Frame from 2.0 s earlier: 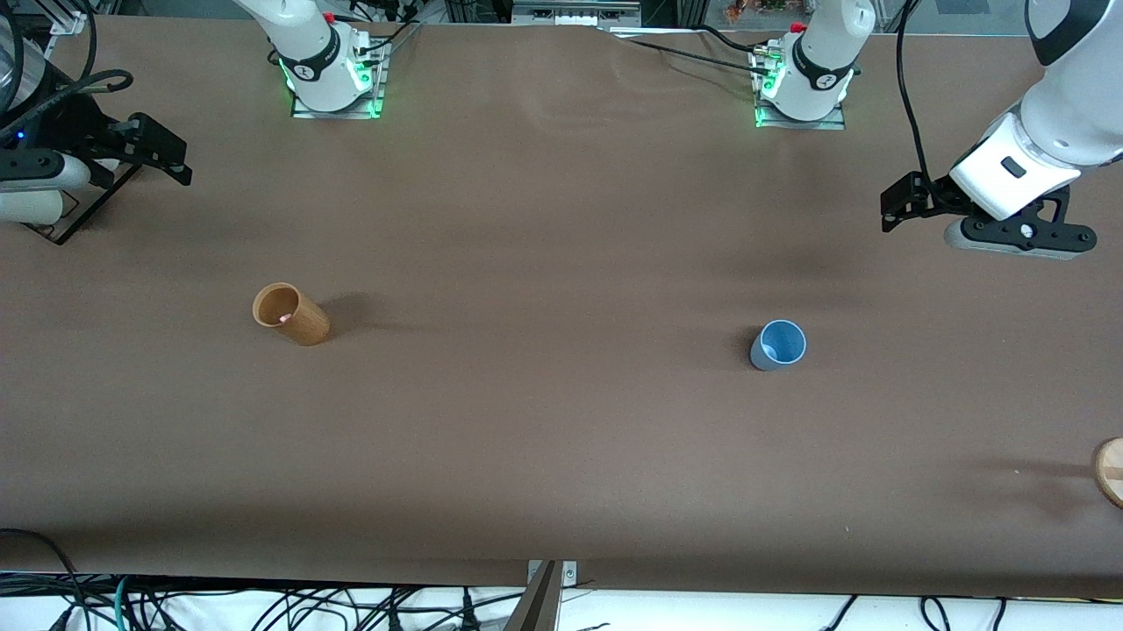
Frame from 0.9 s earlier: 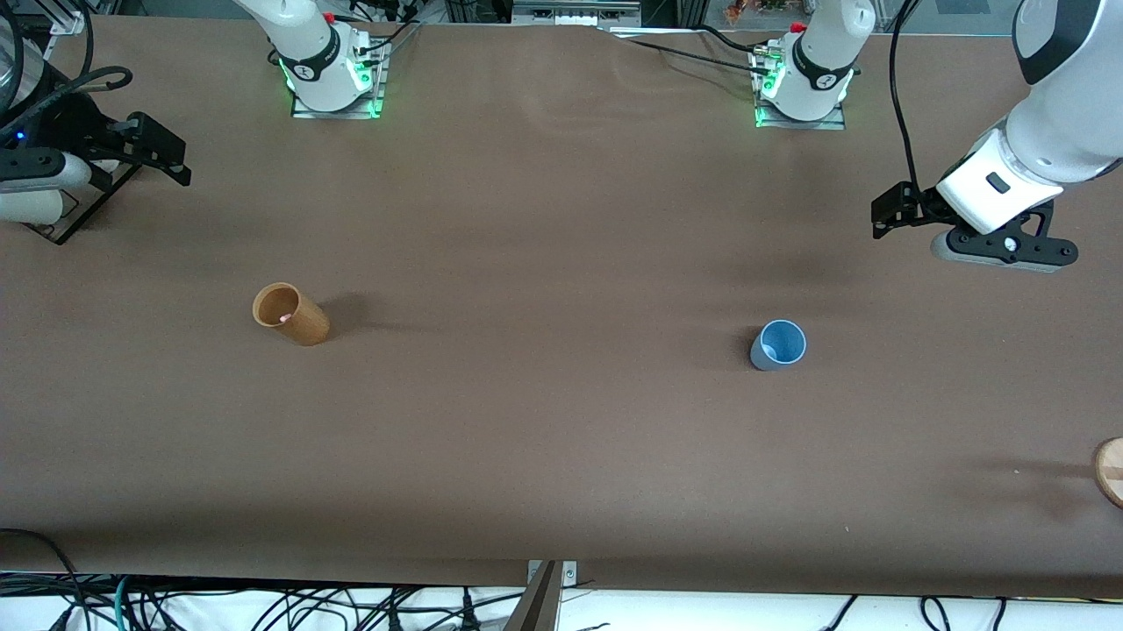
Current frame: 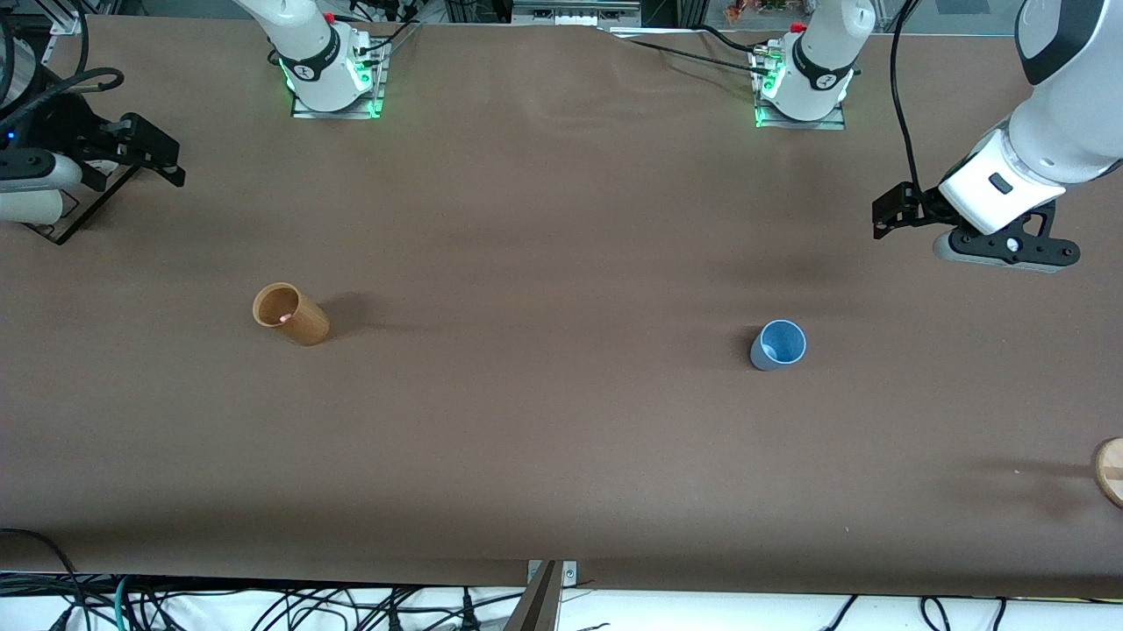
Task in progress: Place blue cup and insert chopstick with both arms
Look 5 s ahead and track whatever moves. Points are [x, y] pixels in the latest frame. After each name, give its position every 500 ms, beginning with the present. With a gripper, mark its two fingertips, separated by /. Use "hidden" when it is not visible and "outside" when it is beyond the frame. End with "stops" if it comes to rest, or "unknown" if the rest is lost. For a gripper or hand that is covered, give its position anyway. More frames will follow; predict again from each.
blue cup: [777, 345] [777, 345] [777, 345] [777, 345] [777, 345] [777, 345] [777, 345] [777, 345] [761, 340] [719, 335] hidden
robot's left gripper: [878, 232]/[945, 240] [881, 242]/[949, 251] [878, 250]/[944, 258] [874, 255]/[939, 263] [871, 271]/[936, 279] [817, 325]/[872, 342] [784, 347]/[829, 373] [776, 340]/[806, 359] [785, 354]/[787, 355] [714, 338]/[716, 339] [606, 294]/[609, 295]
robot's right gripper: [107, 185]/[179, 181] [97, 185]/[168, 182] [99, 185]/[171, 182] [99, 185]/[171, 182] [99, 185]/[171, 180] [128, 201]/[199, 191] [174, 266]/[238, 251] [235, 325]/[290, 306] [266, 332]/[301, 318] [276, 331]/[295, 322] [279, 331]/[289, 326]

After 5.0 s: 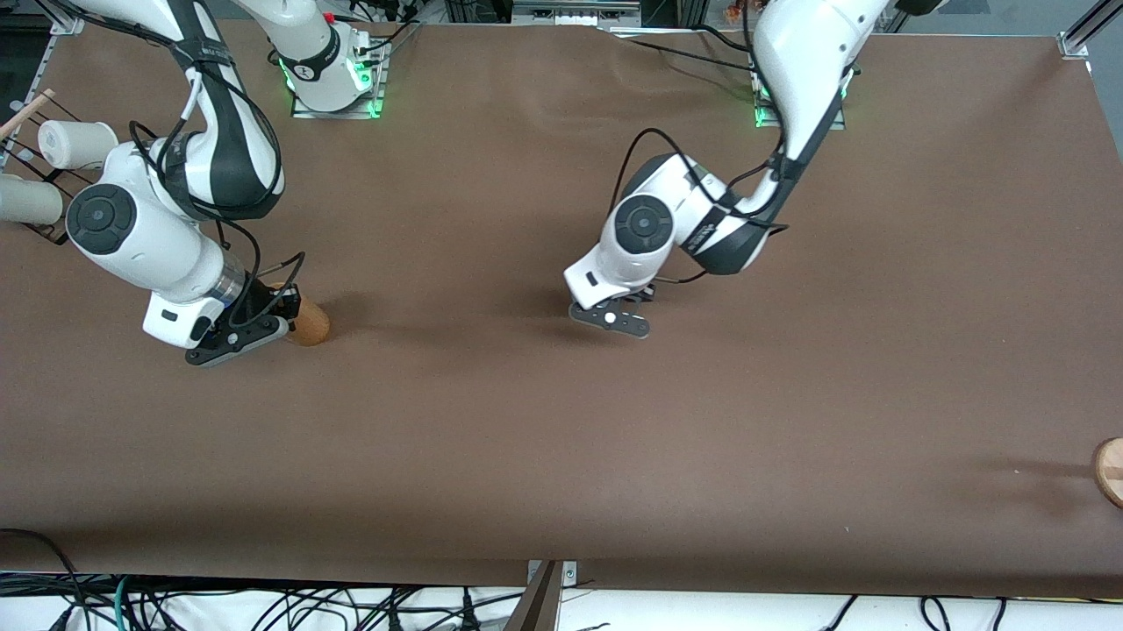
pink chopstick: hidden [287, 316] [283, 294] [278, 272] [399, 252] [525, 254] [570, 272] [575, 289] [578, 301] stops
robot's left gripper: [609, 294]/[612, 295] [587, 293]/[597, 295] [594, 284]/[641, 292] [726, 310]/[789, 309] [830, 269]/[900, 276] [865, 237]/[933, 239] stops
robot's right gripper: [279, 331]/[290, 326] [272, 329]/[276, 327] [269, 325]/[274, 323] [250, 281]/[255, 278] [371, 263]/[377, 260] [539, 246]/[544, 245] [569, 274]/[575, 273] [575, 289]/[580, 288] [561, 298]/[593, 293] [449, 304]/[514, 295] [218, 257]/[284, 239]

